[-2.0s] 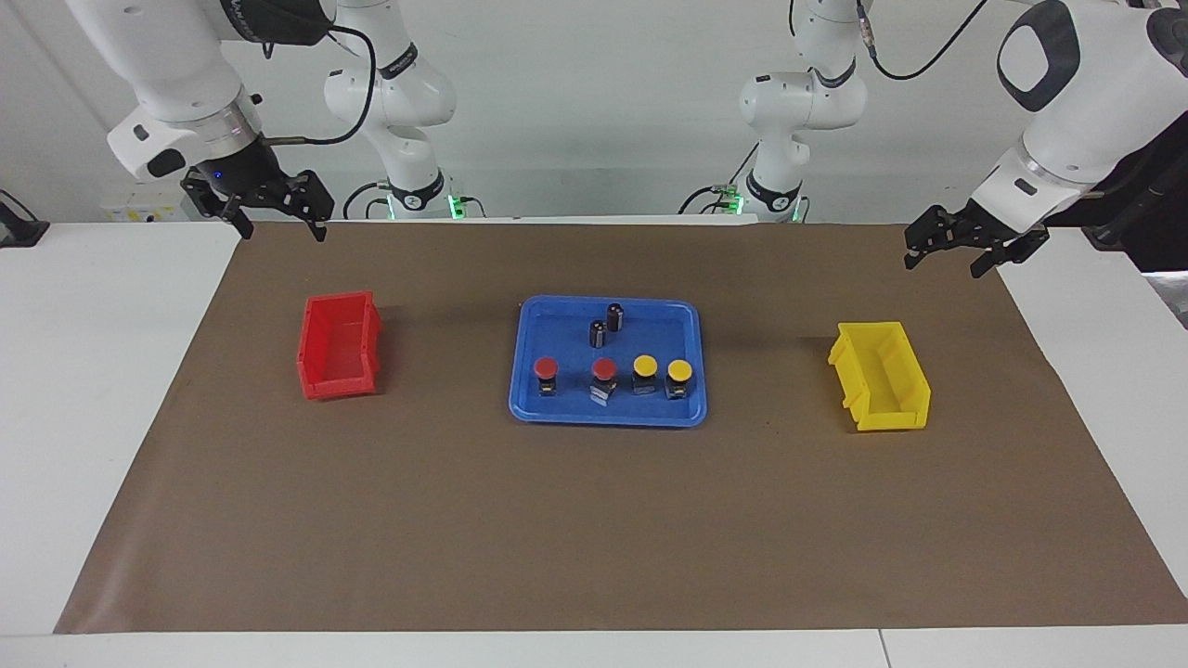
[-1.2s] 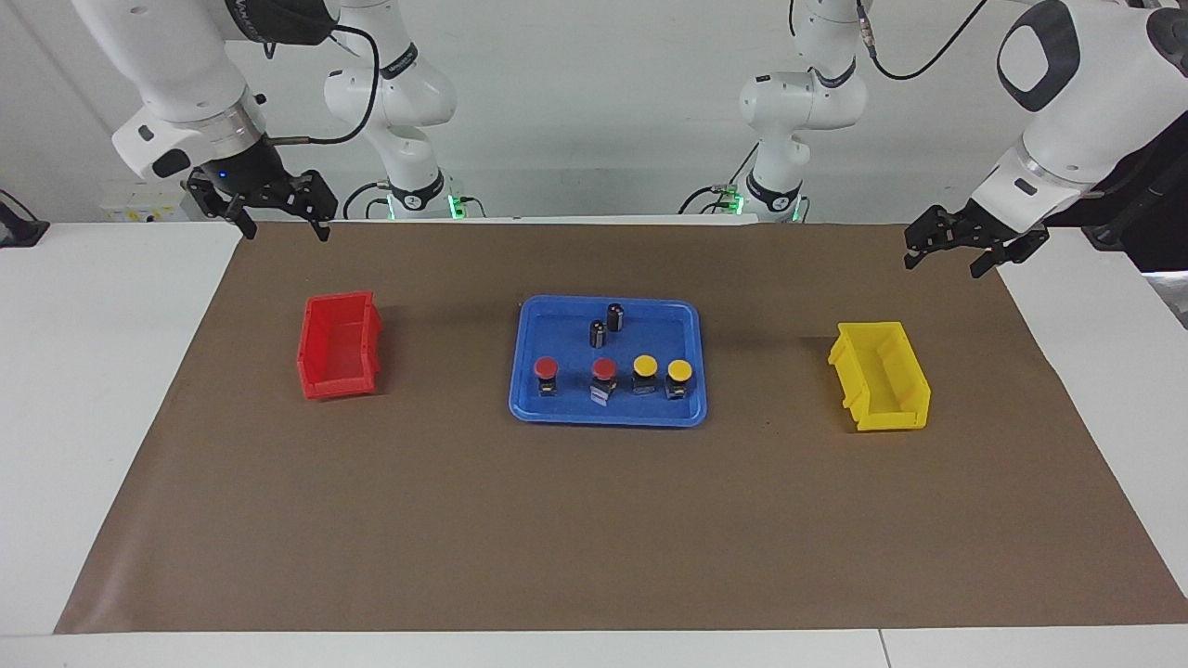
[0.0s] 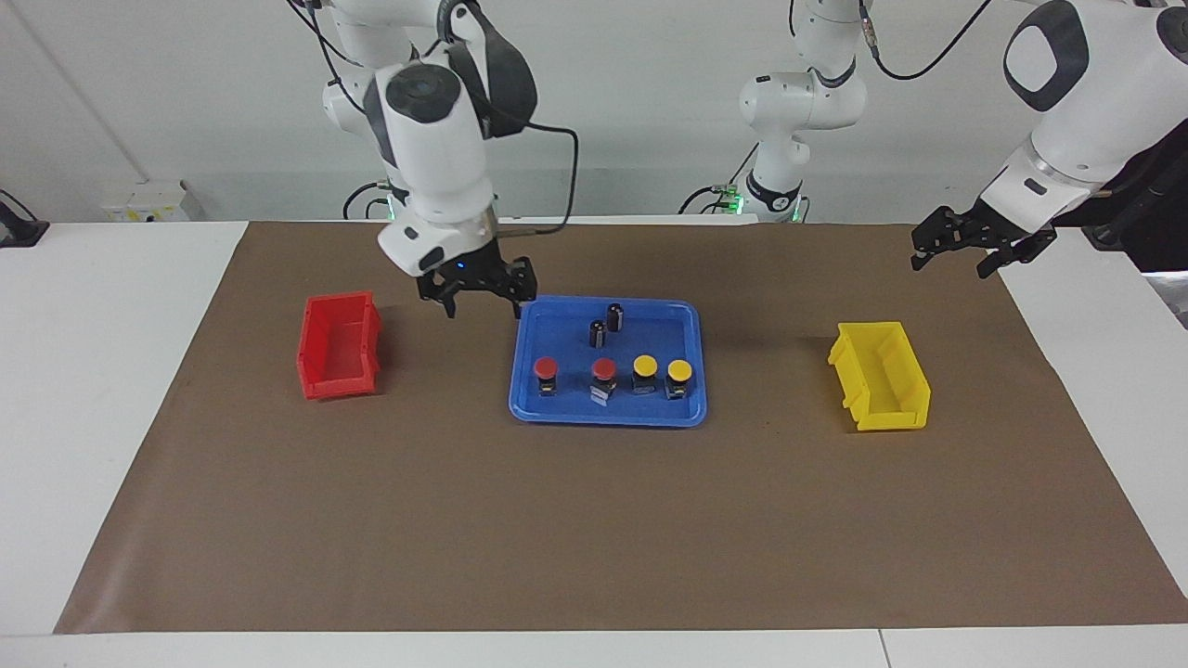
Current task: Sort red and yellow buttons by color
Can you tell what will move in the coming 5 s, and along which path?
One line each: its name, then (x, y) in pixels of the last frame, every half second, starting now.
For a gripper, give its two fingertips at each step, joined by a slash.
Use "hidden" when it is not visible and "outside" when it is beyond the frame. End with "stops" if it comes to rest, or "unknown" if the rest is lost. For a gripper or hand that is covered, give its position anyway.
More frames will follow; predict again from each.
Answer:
red push button: (546, 375) (546, 375) (546, 375) (546, 375) (546, 375) (496, 363) (409, 335) (326, 307) (336, 320) stops
robot's left gripper: (921, 265)/(982, 271) (932, 278)/(994, 283) (940, 279)/(1001, 283) (951, 279)/(1012, 282) (951, 279)/(1012, 282) (951, 279)/(1012, 282) (951, 279)/(1012, 282) (946, 279)/(1008, 283) (946, 280)/(1007, 284) (826, 326)/(881, 325) (684, 363)/(725, 357)
robot's right gripper: (454, 314)/(515, 315) (486, 354)/(540, 355) (515, 360)/(567, 360) (522, 371)/(569, 371) (537, 376)/(564, 376) (485, 362)/(506, 362) (326, 297)/(347, 295) (317, 308)/(337, 306) (328, 319)/(347, 317) stops

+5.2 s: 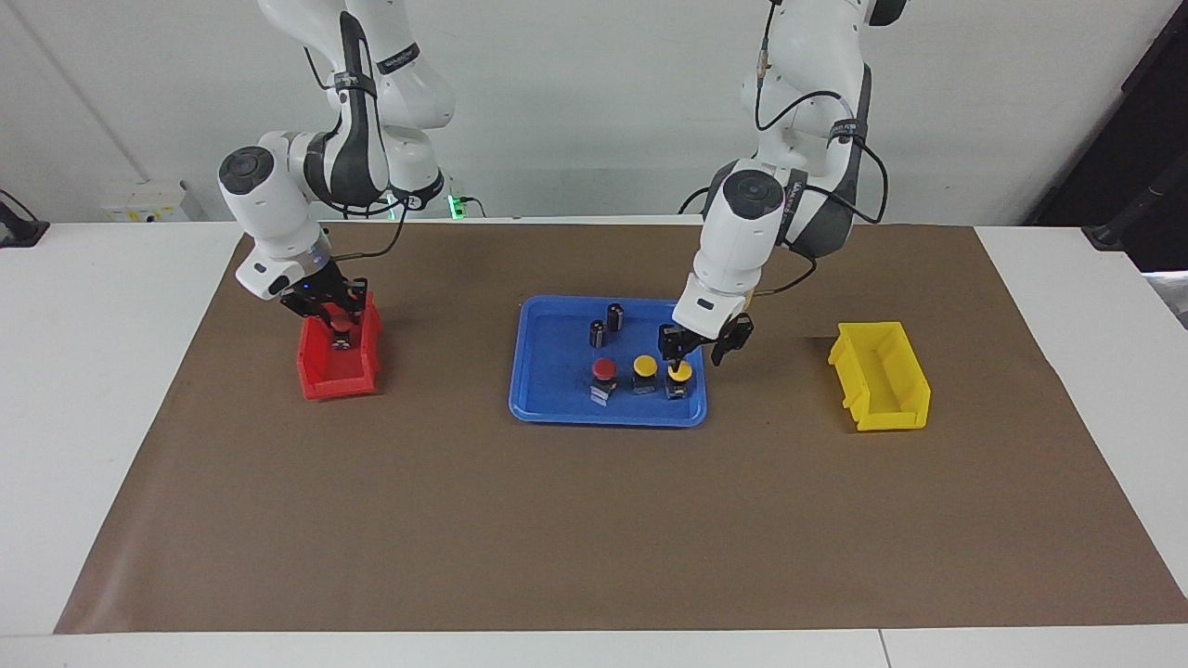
red push button: (603, 380) (603, 380) (603, 380) (603, 380) (603, 380) (603, 380) (603, 380) (602, 380) (524, 366) (353, 335) (317, 341)
yellow push button: (678, 379) (678, 379) (684, 379) (727, 358) (847, 346) (908, 356) (887, 363) stops
robot's left gripper: (674, 370)/(712, 364) (663, 373)/(700, 367) (671, 379)/(692, 375) (711, 338)/(733, 332) (905, 339)/(927, 334) (895, 352)/(916, 349) (876, 358)/(896, 354) (872, 362)/(896, 357) (883, 349)/(919, 342) (908, 275)/(966, 275) (764, 316)/(816, 312)
robot's right gripper: (331, 325)/(355, 322) (319, 321)/(353, 317) (329, 327)/(366, 323) (430, 332)/(471, 332) (560, 359)/(598, 361) (590, 368)/(625, 369) (587, 374)/(622, 375) (591, 377)/(616, 378) (556, 379)/(580, 381) (322, 325)/(350, 324) (302, 337)/(327, 335)

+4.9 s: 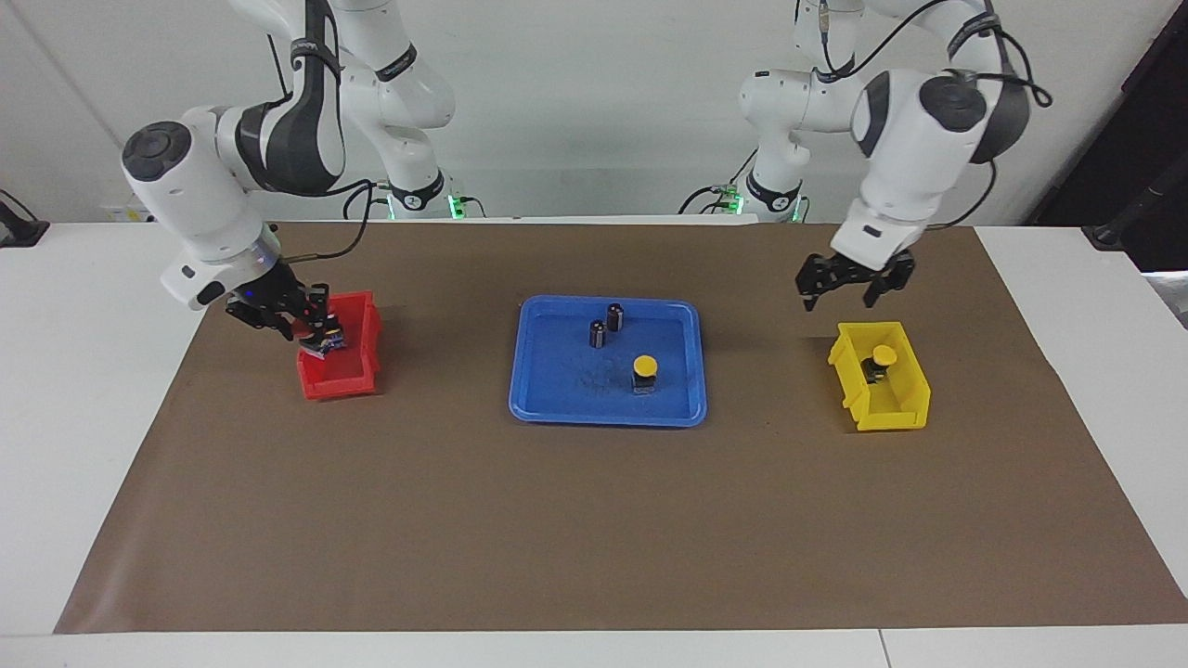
red push button: (312, 340) (336, 345) (342, 351) stops
yellow push button: (644, 373) (644, 373) (644, 373) (646, 373) (687, 366) (811, 370) (912, 397) (905, 399) (895, 394) stops
robot's left gripper: (808, 308)/(863, 305) (670, 352)/(714, 344) (622, 373)/(664, 364) (629, 378)/(661, 371) (648, 362)/(670, 355) (825, 373)/(847, 368) (922, 396)/(944, 392) (904, 397)/(926, 393) (896, 391)/(917, 388) (887, 400)/(908, 396) (886, 398)/(912, 394)
robot's right gripper: (292, 336)/(318, 334) (320, 340)/(344, 337) (325, 347)/(348, 345) (299, 336)/(354, 329) (249, 280)/(312, 273) (184, 246)/(251, 245) (197, 254)/(262, 258) stops

